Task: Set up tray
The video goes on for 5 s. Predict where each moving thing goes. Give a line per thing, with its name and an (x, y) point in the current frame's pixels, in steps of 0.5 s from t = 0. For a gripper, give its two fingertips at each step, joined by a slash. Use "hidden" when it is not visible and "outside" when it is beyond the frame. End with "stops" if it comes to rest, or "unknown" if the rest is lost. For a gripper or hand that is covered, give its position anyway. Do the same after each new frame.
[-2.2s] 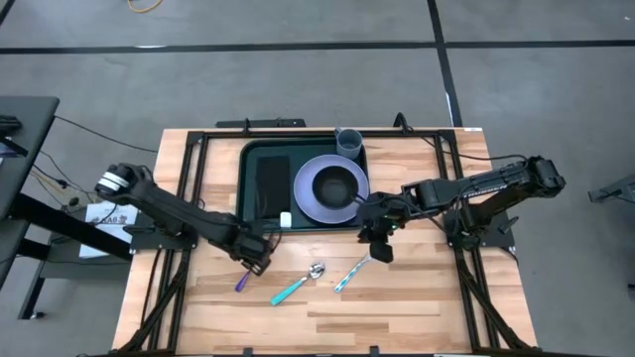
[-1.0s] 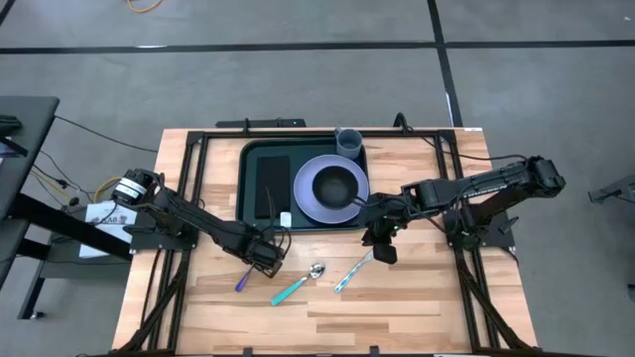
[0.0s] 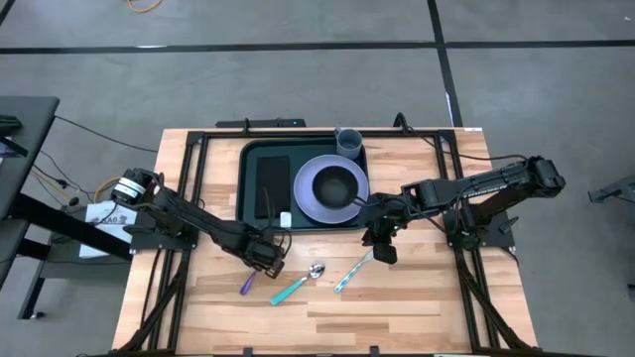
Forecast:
purple-handled fork: (257, 269) (257, 263) (254, 213) (257, 199) (261, 185) stops
robot's left gripper: (262, 263)/(263, 263) (262, 257)/(262, 257) (257, 193)/(257, 194) (262, 182)/(262, 182) (262, 181)/(262, 181) (264, 179)/(264, 179) (264, 179)/(264, 179) (262, 182)/(262, 182) stops
robot's right gripper: (363, 245)/(363, 242) (363, 245)/(363, 242) (369, 245)/(368, 242) (373, 241)/(373, 238) (371, 237)/(371, 233) (358, 202)/(359, 199) (355, 196)/(357, 192) stops

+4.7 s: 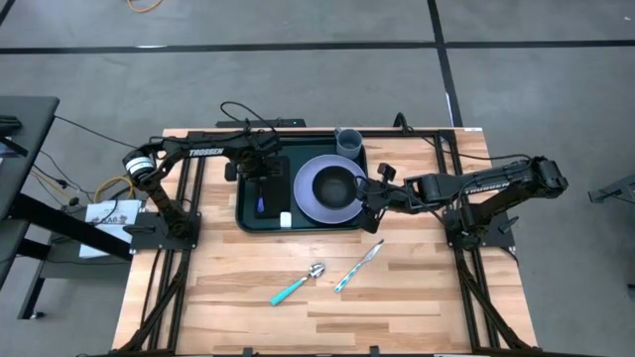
teal-handled spoon: (300, 283) (300, 283) (300, 283) (300, 283) (300, 283) (300, 283) (300, 283) (299, 282) (290, 260) (271, 211) (272, 183)
robot's left gripper: (260, 180)/(261, 180) (261, 183)/(264, 183) (284, 225)/(287, 227) (294, 287)/(296, 291) (288, 276)/(292, 284) (294, 278)/(299, 287) (294, 281)/(299, 290) (293, 284)/(297, 289) (300, 277)/(301, 278) (271, 211)/(273, 211) (274, 188)/(275, 188)

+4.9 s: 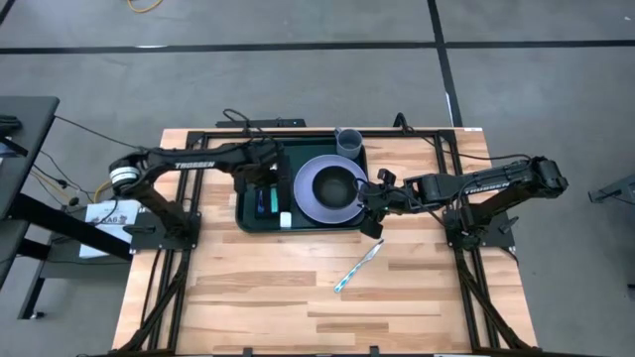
robot's left gripper: (275, 187)/(276, 187) (269, 187)/(271, 186) (270, 187)/(271, 187) (267, 187)/(274, 186) (292, 182)/(300, 183) (316, 230)/(321, 237) (333, 260)/(339, 266) (342, 264)/(348, 271) (346, 270)/(351, 277) (346, 272)/(351, 279) (346, 276)/(351, 284)
robot's right gripper: (358, 205)/(359, 201) (358, 205)/(359, 201) (357, 205)/(359, 201) (358, 205)/(359, 202) (360, 206)/(361, 202) (380, 237)/(380, 233) (382, 247)/(382, 243) (370, 230)/(370, 226) (372, 218)/(372, 214) stops

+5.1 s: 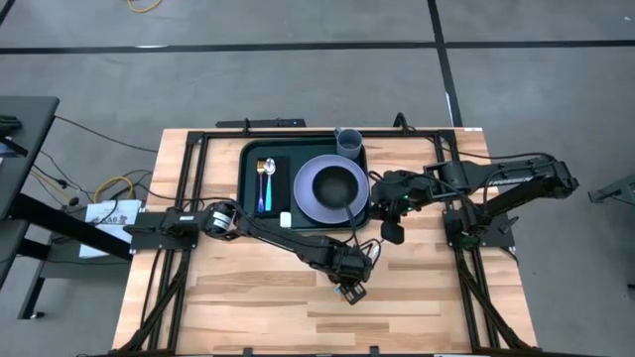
knife with blue patterned handle: (359, 266) (359, 266) (359, 266) (362, 269) (364, 270) (350, 265) (329, 260) (310, 240) (294, 210) (278, 180) (278, 183)
robot's left gripper: (346, 279)/(351, 286) (343, 277)/(349, 284) (341, 280)/(346, 288) (341, 282)/(343, 285) (339, 284)/(339, 285) (323, 274)/(323, 275) (303, 268)/(304, 270) (292, 227)/(293, 228) (277, 199)/(278, 199) (280, 203)/(281, 202) (280, 203)/(281, 203)

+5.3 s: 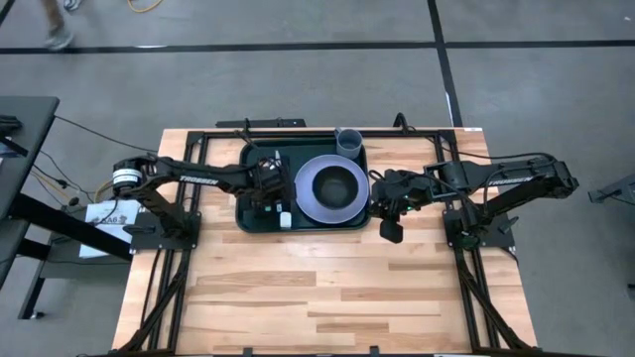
robot's left gripper: (280, 200)/(281, 200) (280, 200)/(282, 199) (279, 200)/(284, 199) (296, 193)/(301, 193) (292, 203)/(296, 204) (291, 208)/(295, 209) (289, 207)/(293, 209) (288, 208)/(292, 209) (288, 209)/(293, 211) (294, 211)/(298, 214) (277, 215)/(277, 221)
robot's right gripper: (368, 215)/(368, 211) (368, 215)/(368, 211) (367, 215)/(368, 211) (371, 222)/(370, 218) (392, 213)/(391, 209) (430, 208)/(428, 204) (423, 209)/(421, 204) (414, 214)/(413, 210) (398, 213)/(398, 209) (397, 204)/(397, 201) (397, 204)/(397, 201)

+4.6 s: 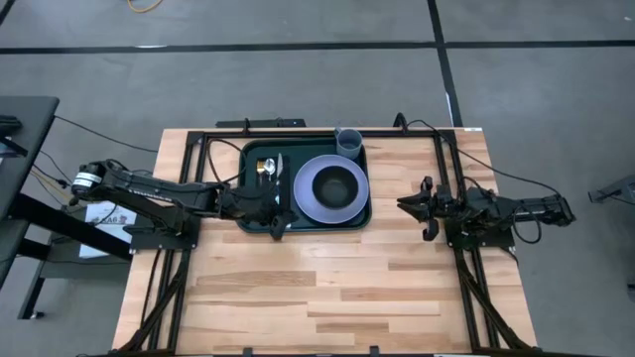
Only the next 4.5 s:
robot's left gripper: (296, 213)/(299, 216) (267, 219)/(266, 226) (238, 218)/(235, 225) (246, 211)/(245, 218) (248, 222)/(246, 229) stops

